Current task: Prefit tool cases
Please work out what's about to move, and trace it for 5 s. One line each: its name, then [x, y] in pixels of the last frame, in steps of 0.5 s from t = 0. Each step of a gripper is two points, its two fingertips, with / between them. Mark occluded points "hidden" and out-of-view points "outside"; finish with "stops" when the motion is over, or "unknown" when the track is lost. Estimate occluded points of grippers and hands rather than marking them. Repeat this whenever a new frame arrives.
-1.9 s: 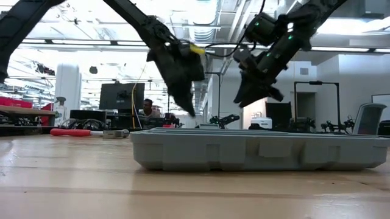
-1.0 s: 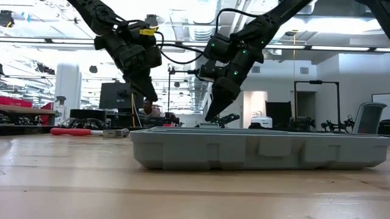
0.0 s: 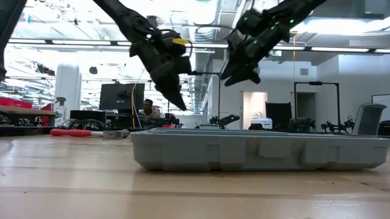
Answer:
red-handled screwdriver: hidden hidden hidden [199, 113] [220, 68] [215, 90] [206, 112] [204, 123] [207, 132] hidden hidden
left gripper: [184, 111]/[186, 109] [184, 113]/[187, 111] [185, 116]/[188, 113] [185, 118]/[188, 116] [202, 73]/[197, 82] [187, 96]/[182, 109] [168, 117]/[165, 129] [168, 122]/[165, 132] [204, 97]/[197, 111] [259, 41]/[247, 65] [265, 53]/[256, 75]
right gripper: [221, 78]/[225, 86] [233, 74]/[237, 81] [245, 70]/[249, 76] [257, 65]/[261, 71] [290, 72]/[293, 80] [297, 78]/[301, 88] [297, 81]/[301, 92] [295, 74]/[299, 85] [298, 67]/[301, 81] [308, 82]/[313, 97] [320, 83]/[324, 94]

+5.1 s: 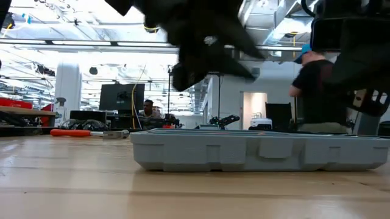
left gripper: [264, 59]/[255, 80] [212, 128]/[206, 128] [213, 132]/[207, 132] [267, 18]/[256, 37] [253, 6]/[245, 18] [258, 3]/[249, 15] [240, 11]/[232, 22] [222, 19]/[215, 29] [172, 61]/[166, 65] [121, 104]/[118, 102] [103, 134]/[105, 129]
right gripper: [323, 82]/[327, 92] [292, 132]/[300, 136] [299, 116]/[306, 120] [260, 5]/[269, 13] outside outside outside [232, 0]/[235, 0] [227, 5]/[230, 8] [223, 9]/[225, 17] [223, 14]/[225, 25]

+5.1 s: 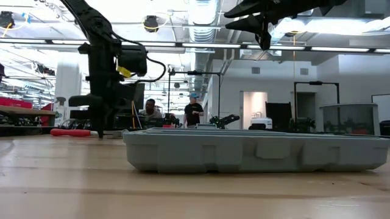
gray plastic tool case: [256, 151] [256, 151] [256, 151] [255, 151] [254, 151] [253, 151] [242, 152] [225, 153] stops
red-handled hammer: [90, 133] [79, 133] [101, 111] [136, 106] [177, 108] [218, 109] [226, 118] [212, 132] stops
left gripper: [101, 139]/[105, 134] [110, 138]/[112, 136] [141, 104]/[141, 101] [179, 94]/[176, 92] [222, 97]/[218, 94] [265, 100]/[260, 96] [283, 111]/[278, 108] [284, 127]/[278, 128] [302, 84]/[289, 96] [289, 71]/[278, 83] [218, 120]/[213, 121]
right gripper: [224, 15]/[225, 26] [226, 21]/[228, 31] [239, 27]/[241, 35] [258, 26]/[259, 33] [274, 30]/[275, 36] [291, 33]/[292, 40] [299, 34]/[300, 41] [302, 33]/[302, 41] [303, 33]/[303, 41] [296, 43]/[297, 48] [300, 73]/[305, 80]

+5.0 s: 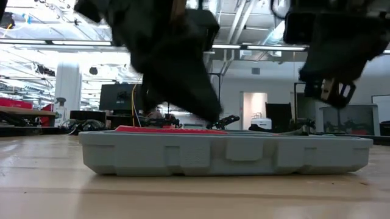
left gripper: [218, 120]/[213, 121] [221, 132]/[214, 132] [225, 124]/[219, 125] [232, 101]/[224, 111] [236, 83]/[231, 92] [241, 66]/[237, 74] [243, 60]/[239, 68] [243, 60]/[239, 68] [242, 60]/[239, 68] [242, 60]/[238, 68] [196, 50]/[194, 58]
right gripper: [300, 73]/[305, 80] [310, 111]/[317, 117] [274, 131]/[280, 135] [259, 68]/[263, 74] [251, 49]/[254, 55] [244, 31]/[246, 37] [237, 29]/[239, 35] [236, 29]/[238, 35] [236, 29]/[238, 35] [236, 29]/[238, 35] [264, 16]/[265, 21]

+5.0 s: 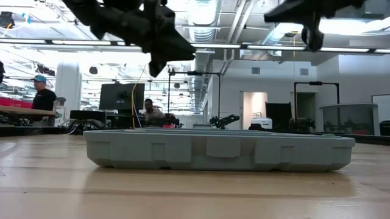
gray plastic tool case: [218, 150] [218, 150] [218, 150] [215, 150] [201, 150] [194, 146] [195, 147] [196, 147] [201, 147] [206, 148] [208, 148]
left gripper: [196, 50]/[194, 58] [196, 30]/[196, 40] [161, 84]/[160, 89] [128, 133]/[131, 130] [134, 137]/[137, 134] [146, 134]/[149, 131] [144, 134]/[147, 131] [142, 129]/[145, 126] [157, 114]/[160, 109] [171, 98]/[175, 93] [186, 92]/[189, 86]
right gripper: [264, 16]/[265, 21] [257, 29]/[258, 34] [273, 77]/[276, 82] [281, 131]/[286, 134] [263, 135]/[268, 138] [265, 134]/[269, 138] [273, 135]/[278, 138] [285, 131]/[291, 135] [277, 120]/[282, 125] [269, 108]/[274, 114] [261, 101]/[266, 107]

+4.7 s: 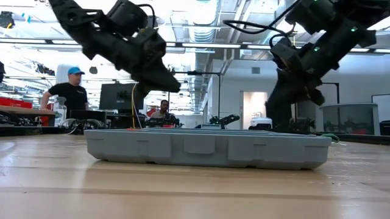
left gripper: [177, 91]/[180, 86] [192, 92]/[195, 86] [206, 92]/[210, 87] [196, 91]/[199, 85] [196, 92]/[199, 86] [201, 91]/[204, 85] [201, 94]/[204, 89] [196, 100]/[199, 94] [194, 103]/[197, 97] [193, 105]/[195, 100] [191, 107]/[193, 102]
right gripper: [266, 103]/[271, 109] [257, 99]/[263, 106] [249, 96]/[255, 103] [245, 93]/[252, 102] [240, 86]/[247, 95] [243, 94]/[250, 102] [249, 119]/[257, 123] [251, 136]/[261, 138] [252, 129]/[259, 130] [252, 126]/[260, 128] [254, 136]/[262, 138]

